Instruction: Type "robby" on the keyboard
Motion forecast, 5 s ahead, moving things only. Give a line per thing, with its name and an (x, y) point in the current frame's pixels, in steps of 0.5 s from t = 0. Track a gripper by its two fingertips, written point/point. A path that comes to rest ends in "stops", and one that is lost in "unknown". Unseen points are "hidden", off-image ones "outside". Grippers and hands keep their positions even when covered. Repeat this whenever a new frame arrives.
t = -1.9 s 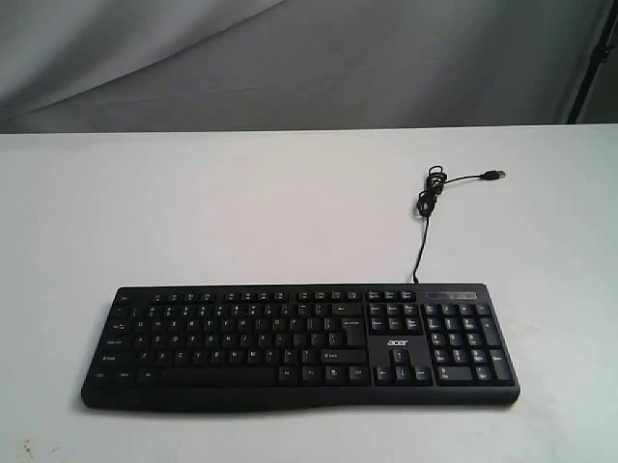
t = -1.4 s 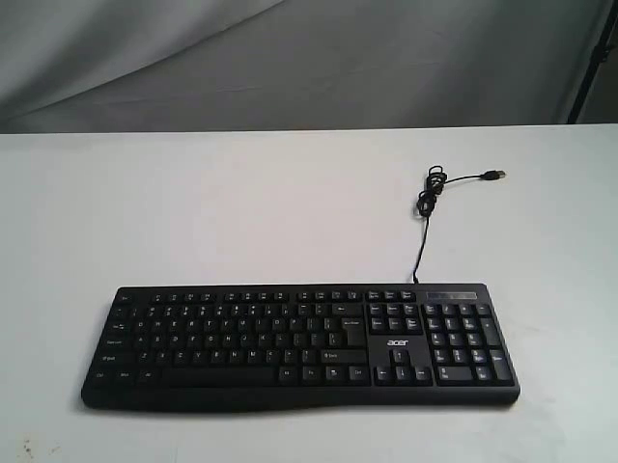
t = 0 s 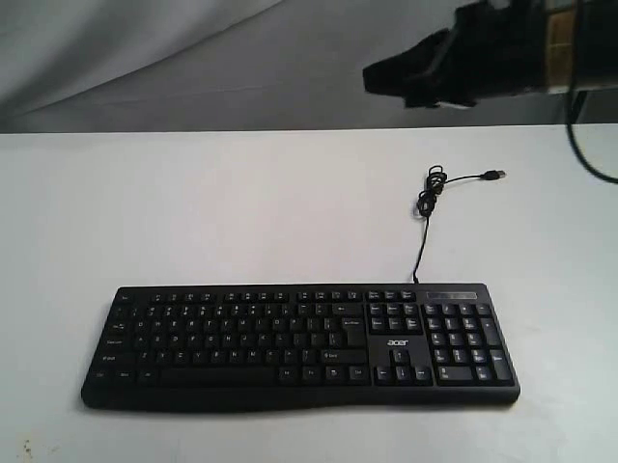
robot's right gripper: (370, 72)/(370, 72) (334, 84)/(334, 84) (328, 68)/(328, 68) (222, 277)/(222, 277) (195, 287)/(195, 287) (191, 300)/(191, 300) (179, 311)/(179, 311) stops

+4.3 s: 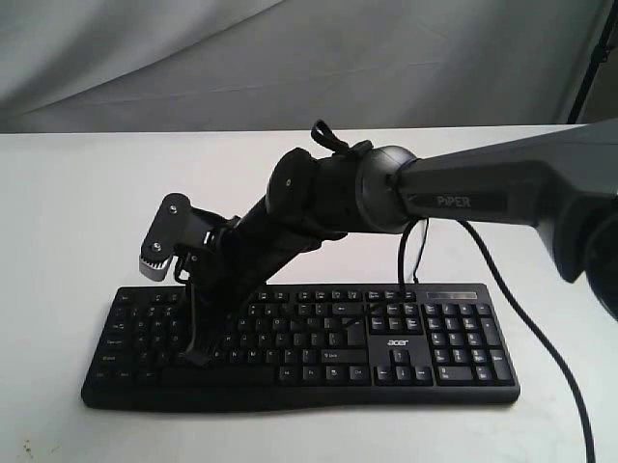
robot's right gripper: (182, 316)/(182, 316) (180, 314)/(180, 314) (180, 313)/(180, 313) (181, 317)/(181, 317) (183, 321)/(183, 321) (184, 324)/(184, 324) (191, 298)/(191, 298) (243, 291)/(243, 291) (268, 308)/(268, 308) (270, 308)/(270, 308) (270, 315)/(270, 315)

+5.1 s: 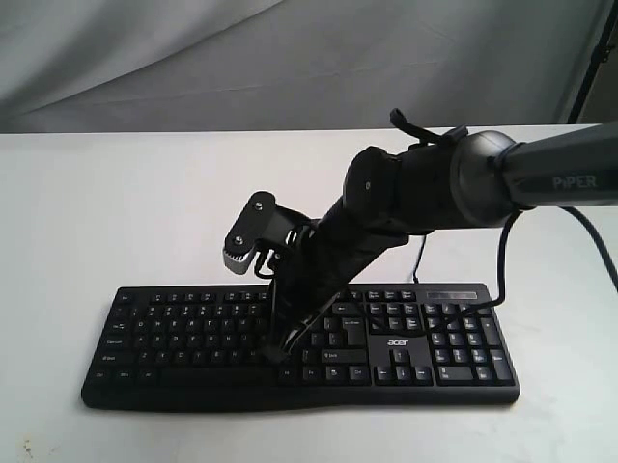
robot's right gripper: (270, 315)/(270, 315) (270, 315)/(270, 315) (271, 320)/(271, 320) (218, 338)/(218, 338) (208, 356)/(208, 356) (206, 352)/(206, 352) (206, 352)/(206, 352) (203, 343)/(203, 343) (203, 339)/(203, 339) (206, 349)/(206, 349) (208, 355)/(208, 355)

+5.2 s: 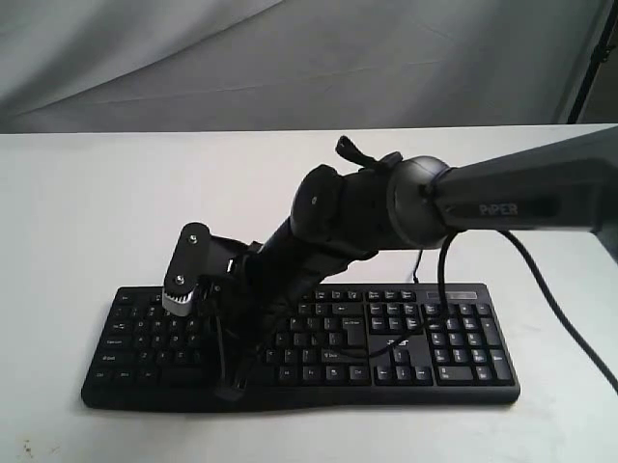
robot's right gripper: (206, 350)/(206, 350) (216, 312)/(216, 312) (218, 317)/(218, 317) (219, 317)/(219, 317) (220, 320)/(220, 320) (205, 241)/(205, 241) outside outside outside outside outside

